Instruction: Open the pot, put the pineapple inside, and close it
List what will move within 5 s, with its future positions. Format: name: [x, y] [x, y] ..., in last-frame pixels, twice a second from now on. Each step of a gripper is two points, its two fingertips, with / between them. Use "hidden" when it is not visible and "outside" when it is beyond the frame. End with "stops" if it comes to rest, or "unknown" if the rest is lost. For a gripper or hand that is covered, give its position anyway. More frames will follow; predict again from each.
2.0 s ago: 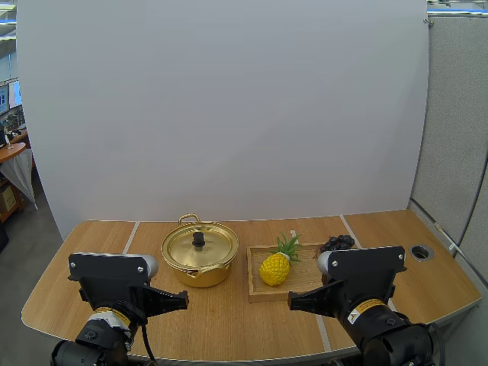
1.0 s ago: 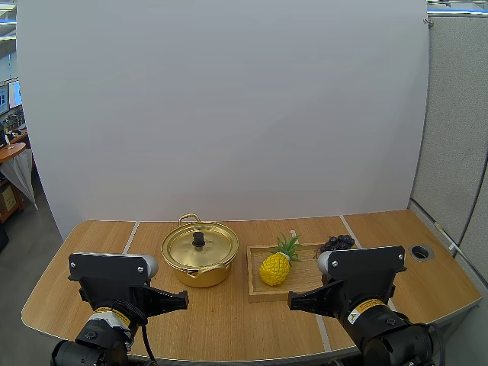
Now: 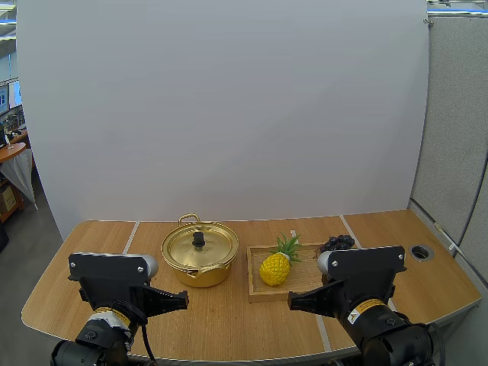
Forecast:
gold pot lid with black knob: [200, 245] [200, 245] [200, 245] [200, 245] [200, 245] [200, 245] [200, 245] [200, 245] [200, 245] [199, 245] [187, 175]
robot's left gripper: [148, 272]/[148, 272] [130, 213]/[130, 213] [122, 197]/[122, 197] [145, 202]/[145, 202] [150, 211]/[162, 212] [168, 218]/[198, 234] [194, 210]/[218, 227] [198, 225]/[219, 239] [193, 230]/[214, 245] [199, 236]/[207, 241] [196, 171]/[205, 176]
robot's right gripper: [329, 280]/[329, 280] [338, 231]/[338, 231] [344, 219]/[344, 219] [330, 255]/[330, 255] [323, 261]/[337, 261] [307, 262]/[347, 258] stops

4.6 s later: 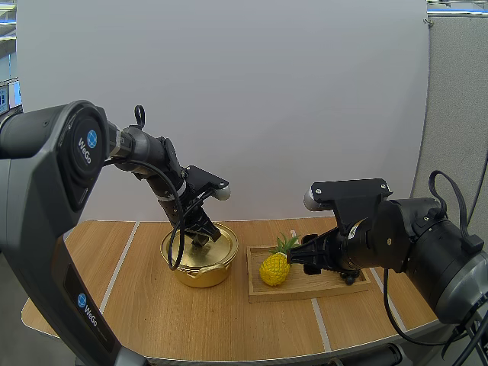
gold pot lid with black knob: [199, 245] [184, 157] [169, 70] [156, 0] hidden hidden hidden hidden hidden hidden hidden
robot's left gripper: [199, 235]/[207, 240] [192, 140]/[202, 145] outside outside stops
robot's right gripper: [306, 259]/[347, 256] [306, 259]/[347, 255] [306, 259]/[347, 255] [304, 258]/[345, 256] [291, 231]/[331, 233] [268, 226]/[307, 228] [264, 239]/[302, 245] [265, 237]/[300, 252] [263, 247]/[295, 263] [263, 258]/[292, 274] [264, 269]/[292, 284]

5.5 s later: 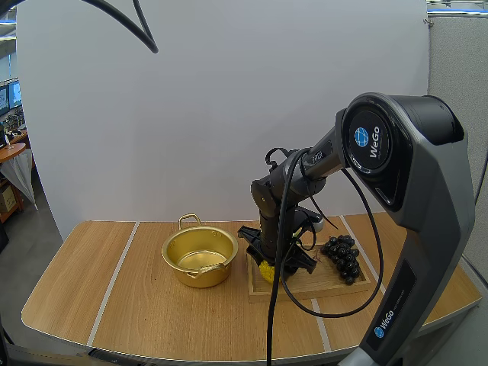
yellow toy pineapple: [278, 260] [263, 237] [245, 238] [225, 244] [206, 251] [203, 256] stops
robot's right gripper: [262, 266]/[287, 280] [250, 247]/[277, 258] [184, 213]/[214, 210] [184, 245]/[213, 237] [193, 264]/[220, 255] [195, 270]/[222, 261] [194, 272]/[223, 261] [190, 235]/[223, 225] [207, 186]/[246, 177] [255, 209]/[298, 197] [289, 239]/[326, 225]

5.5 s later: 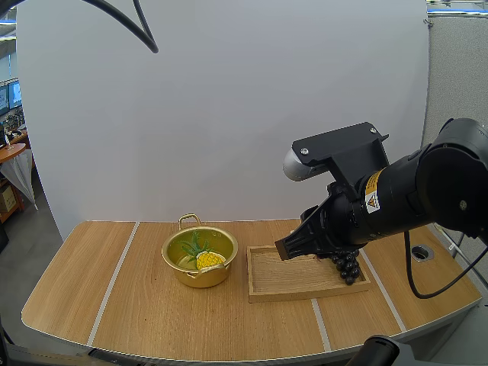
gold pot lid with black knob: hidden hidden hidden [150, 0] [160, 29] [174, 88] [185, 166] [193, 208] [200, 229] [200, 241] [200, 245]
robot's left gripper: outside outside outside outside outside [176, 107]/[188, 113] [183, 160]/[194, 166] [191, 192]/[200, 197] [201, 216]/[209, 222] [200, 232]/[208, 237] [200, 236]/[208, 241]
robot's right gripper: [298, 239]/[322, 229] [306, 237]/[308, 236] stops

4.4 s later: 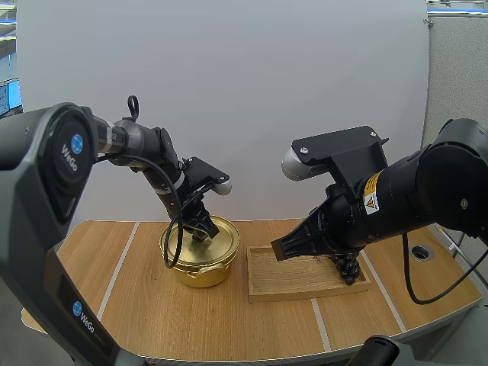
robot's left gripper: [200, 227]/[208, 232] [200, 236]/[208, 241] [193, 231]/[212, 247] [180, 142]/[204, 164] [140, 52]/[178, 85] [108, 34]/[163, 66] [131, 103]/[131, 103] [151, 168]/[151, 168] [112, 122]/[112, 122] [101, 108]/[101, 108] [124, 165]/[124, 165]
robot's right gripper: [307, 238]/[307, 238] [307, 238]/[307, 238] [307, 238]/[307, 238] [307, 238]/[307, 238] [307, 238]/[307, 238] [307, 238]/[307, 238] [334, 216]/[334, 216] [356, 196]/[356, 196] [398, 127]/[398, 127] [420, 86]/[420, 86] [360, 157]/[360, 157]

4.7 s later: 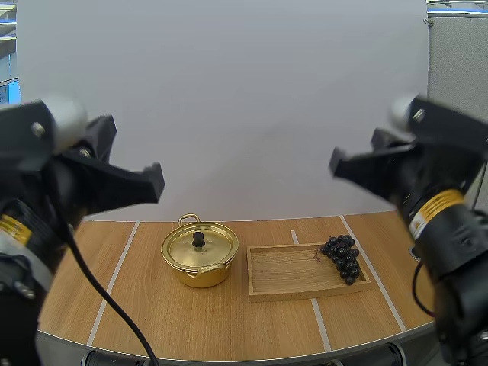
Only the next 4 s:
robot's left gripper: [107, 124]/[108, 124] [129, 179]/[129, 179] [137, 235]/[137, 235] [141, 248]/[141, 248] [146, 269]/[146, 269] stops
robot's right gripper: [393, 125]/[393, 125] [355, 165]/[355, 165] [339, 239]/[339, 239] [346, 259]/[346, 259] [337, 280]/[337, 280] stops

